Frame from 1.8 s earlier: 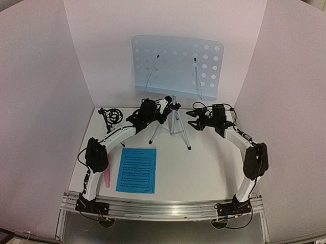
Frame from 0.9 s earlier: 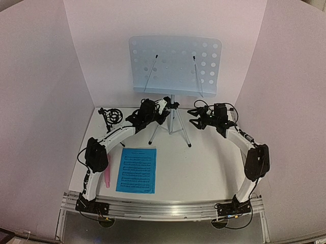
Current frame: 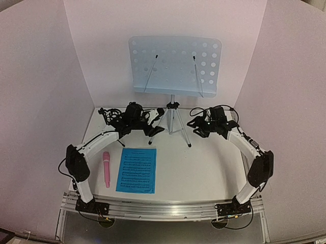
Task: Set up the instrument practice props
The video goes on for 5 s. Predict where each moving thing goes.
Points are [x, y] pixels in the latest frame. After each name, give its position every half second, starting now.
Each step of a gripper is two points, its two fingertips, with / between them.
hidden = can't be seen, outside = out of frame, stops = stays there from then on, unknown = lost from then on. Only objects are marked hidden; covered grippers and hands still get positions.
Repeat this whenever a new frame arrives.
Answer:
blue music sheet with title: [137, 170] [137, 170] [137, 170] [137, 170] [137, 170] [137, 170] [138, 170] [137, 169] [137, 169] [137, 168] [140, 164]
left gripper: [165, 129]/[161, 117] [134, 173]/[135, 159] [129, 178]/[132, 165] [124, 182]/[128, 171] [124, 182]/[129, 171] [124, 182]/[129, 171] [124, 182]/[129, 171] [124, 182]/[129, 171] [124, 182]/[129, 171] [125, 181]/[129, 170] [128, 173]/[130, 160]
right gripper: [193, 131]/[187, 124] [167, 155]/[158, 152] [161, 160]/[153, 157] [155, 164]/[148, 161] [155, 161]/[147, 158] [155, 161]/[147, 158] [155, 163]/[147, 160] [153, 162]/[145, 159] [150, 161]/[147, 160] [150, 161]/[149, 160] [148, 154]/[147, 153]

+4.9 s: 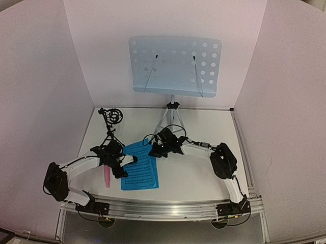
blue music sheet with title: [139, 165] [144, 158] [145, 135] [143, 135] [143, 132] [141, 128] [137, 130] [141, 135] [138, 130] [128, 121] [119, 115]
left gripper: [128, 175]/[132, 163] [128, 163]/[122, 150] [129, 148]/[121, 139] [132, 137]/[127, 130] [133, 133]/[130, 131] [129, 130]/[128, 129] [126, 123]/[124, 122] [129, 129]/[128, 128] [126, 129]/[125, 128] [119, 125]/[118, 124] [111, 122]/[110, 121]
right gripper: [149, 155]/[148, 154] [144, 149]/[144, 148] [151, 133]/[151, 132] [153, 133]/[153, 132] [153, 128]/[153, 127] [162, 132]/[164, 124] [163, 136]/[167, 127] [157, 116]/[161, 113] [153, 96]/[156, 95] [146, 81]/[150, 81] [142, 77]/[148, 77]

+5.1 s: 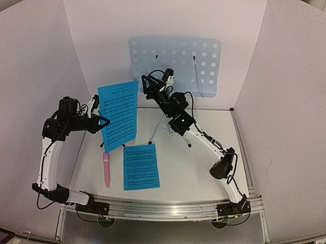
blue music sheet with title: [119, 115] [118, 106] [118, 106] [118, 106] [118, 106] [117, 95] [120, 82] [110, 88] [98, 87] [92, 84] [91, 80]
left gripper: [110, 122]/[109, 121] [108, 113]/[107, 112] [108, 113]/[107, 112] [108, 113]/[107, 112] [109, 114]/[108, 113] [107, 105]/[106, 104] [109, 91]/[108, 90] [100, 83]/[99, 82] [87, 89]/[86, 88] [84, 90]/[83, 89] [86, 87]/[85, 86]
right gripper: [142, 76]/[148, 76] [141, 79]/[147, 78] [142, 80]/[148, 80] [145, 76]/[152, 76] [144, 78]/[150, 78] [146, 79]/[149, 78] [146, 79]/[148, 78] [146, 80]/[148, 79] [146, 80]/[148, 79] [143, 81]/[145, 81] [140, 82]/[142, 82]

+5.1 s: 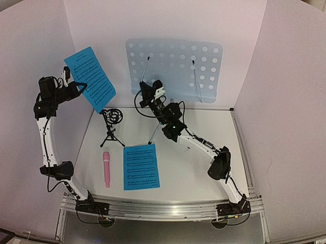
blue music sheet with title: [91, 79] [103, 81] [106, 77] [112, 76] [117, 83] [117, 83] [116, 80] [115, 75] [118, 66] [119, 65] [124, 69]
left gripper: [87, 85]/[86, 84] [97, 89]/[96, 88] [96, 87]/[95, 86] [101, 81]/[100, 80] [103, 81]/[102, 80] [104, 80]/[103, 79] [103, 77]/[102, 76] [101, 72]/[100, 71] [101, 67]/[100, 66] [103, 66]/[102, 65] [108, 69]/[107, 68]
right gripper: [140, 82]/[142, 82] [143, 81]/[145, 81] [142, 82]/[144, 81] [142, 82]/[144, 81] [142, 83]/[144, 82] [142, 84]/[144, 84] [140, 86]/[141, 85] [140, 86]/[141, 85] [139, 86]/[141, 86] [138, 87]/[140, 86] [137, 89]/[139, 87]

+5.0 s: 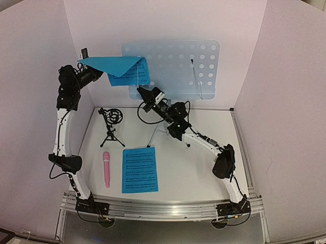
blue music sheet with title: [122, 69] [141, 75] [143, 75] [142, 75] [141, 75] [139, 75] [141, 72] [145, 69] [147, 67] stops
left gripper: [107, 69]/[106, 68] [125, 72]/[124, 71] [127, 73]/[126, 72] [127, 73]/[126, 72] [126, 73]/[123, 71] [116, 70]/[111, 63] [117, 67]/[113, 62] [121, 65]/[119, 62] [121, 62]/[121, 61] [122, 62]/[121, 61] [123, 73]/[120, 67]

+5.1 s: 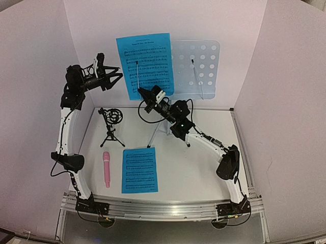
left gripper: [123, 75]/[120, 68] [126, 76]/[123, 72] [126, 74]/[126, 73] [126, 73]/[125, 71] [127, 71]/[126, 70] [127, 72]/[127, 71] [128, 73]/[127, 71] [127, 72]/[127, 71] [128, 74]/[125, 69] [120, 82]/[116, 74] [112, 140]/[109, 126]
right gripper: [138, 89]/[139, 88] [138, 89]/[139, 88] [138, 89]/[139, 88] [138, 89]/[139, 88] [138, 89]/[140, 88] [138, 89]/[140, 88] [139, 88]/[141, 87] [139, 88]/[142, 84] [139, 93]/[144, 87] [142, 100]/[152, 88] [145, 136]/[152, 125]

